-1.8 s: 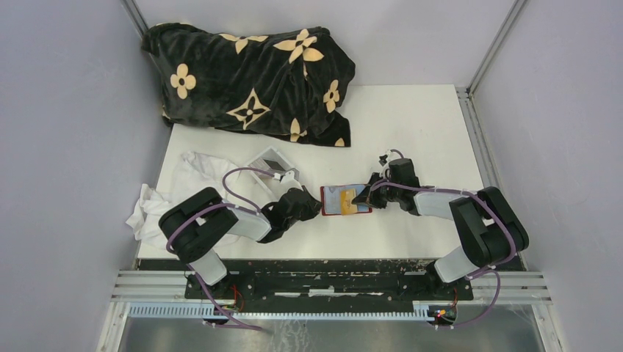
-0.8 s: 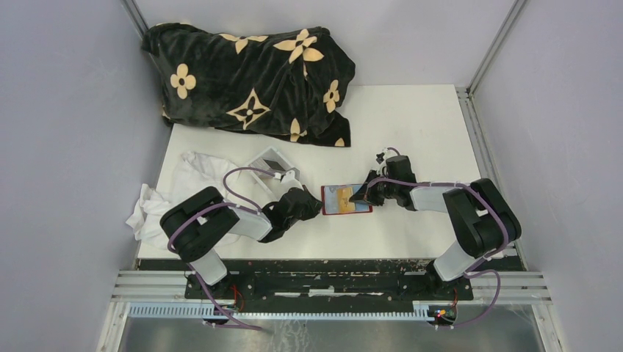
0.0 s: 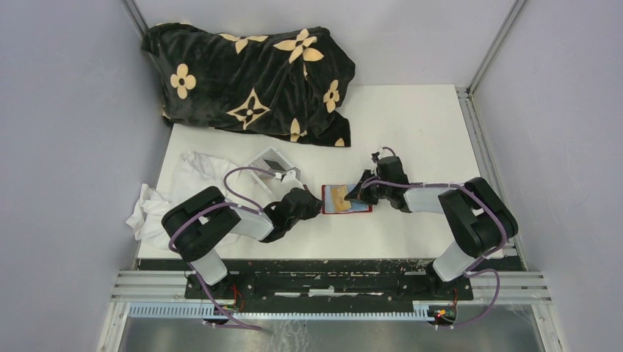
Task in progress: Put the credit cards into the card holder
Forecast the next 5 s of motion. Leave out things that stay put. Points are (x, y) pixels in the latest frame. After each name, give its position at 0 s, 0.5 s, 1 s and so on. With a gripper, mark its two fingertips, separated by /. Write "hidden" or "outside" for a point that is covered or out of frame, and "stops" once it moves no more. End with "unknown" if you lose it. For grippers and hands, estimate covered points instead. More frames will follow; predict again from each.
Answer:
robot's right gripper: (346, 198)/(346, 198) (348, 198)/(348, 198) (351, 197)/(351, 197) (352, 197)/(352, 197) (352, 195)/(352, 195) (349, 193)/(349, 193) (343, 195)/(343, 195) (342, 200)/(343, 201) (347, 206)/(352, 206) (356, 203)/(373, 204) (365, 209)/(385, 212)

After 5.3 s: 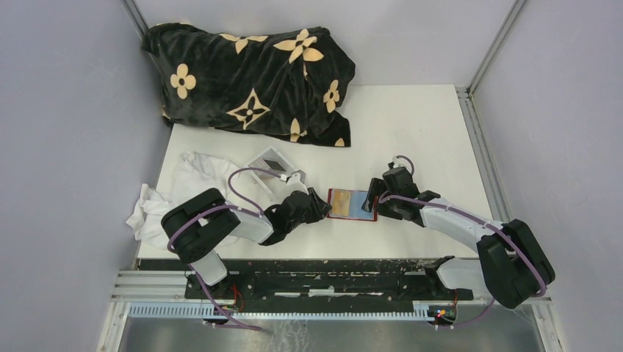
robot's left gripper: (325, 208)/(330, 207) (326, 207)/(331, 206) (323, 210)/(327, 209) (322, 209)/(326, 208) (323, 207)/(327, 206) (332, 202)/(335, 201) (322, 201)/(327, 200) (317, 209)/(324, 207) (320, 207)/(329, 205) (328, 201)/(336, 200) (337, 202)/(345, 201)
robot's right gripper: (363, 207)/(381, 212) (358, 202)/(374, 208) (359, 203)/(372, 209) (361, 206)/(369, 209) stops

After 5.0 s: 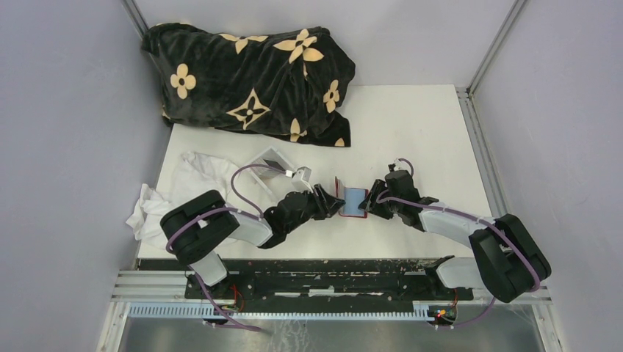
robot's left gripper: (337, 202)/(344, 201) (336, 204)/(343, 203) (324, 204)/(331, 203) (308, 201)/(316, 199) (273, 183)/(284, 178) (248, 184)/(258, 177) stops
robot's right gripper: (359, 207)/(368, 210) (359, 206)/(368, 210) (362, 208)/(371, 212) (367, 210)/(379, 212) (316, 170)/(328, 166) (273, 160)/(285, 153) (269, 166)/(279, 158) (265, 168)/(276, 162) (263, 167)/(273, 163) (262, 166)/(269, 163) (262, 163)/(265, 162)

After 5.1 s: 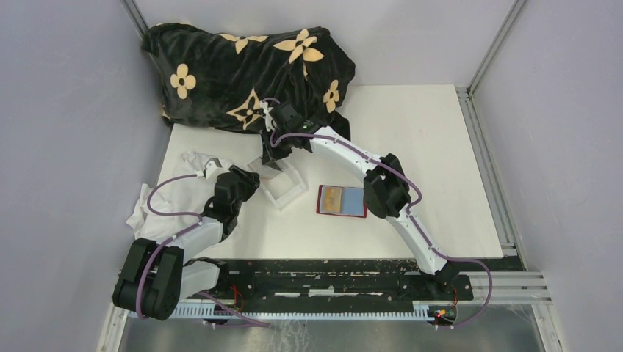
black credit card: (273, 165) (275, 164) (280, 159) (302, 174) (324, 197) (326, 206) (323, 209) (326, 205) (334, 199) stops
robot's left gripper: (249, 182)/(256, 174) (248, 181)/(255, 174) (248, 180)/(256, 172) (264, 174)/(270, 168) (303, 188)/(307, 190) (317, 201)/(320, 204) (322, 206)/(323, 207) (324, 205)/(324, 205) (337, 193)/(337, 193) stops
robot's right gripper: (263, 163)/(265, 162) (272, 159)/(272, 159) (281, 151)/(281, 151) (303, 161)/(303, 161) (335, 193)/(335, 193) (334, 197)/(334, 197) (332, 199)/(332, 199) (335, 196)/(337, 196) (352, 188)/(357, 188) (360, 194)/(360, 194) (363, 196)/(363, 196)

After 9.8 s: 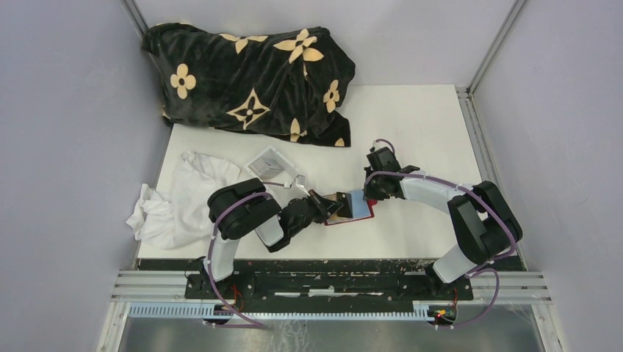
robot's left gripper: (343, 203)/(343, 203) (340, 203)/(340, 203) (341, 204)/(341, 204) (345, 205)/(345, 205) (349, 209)/(351, 208) (346, 213)/(350, 210) stops
robot's right gripper: (365, 197)/(365, 197) (365, 197)/(365, 197) (364, 197)/(364, 197) (364, 196)/(364, 196) (364, 196)/(364, 196) (360, 196)/(365, 196) (360, 198)/(369, 198) (352, 181)/(358, 181) (339, 196)/(339, 196) (333, 204)/(333, 204) (337, 207)/(337, 207)

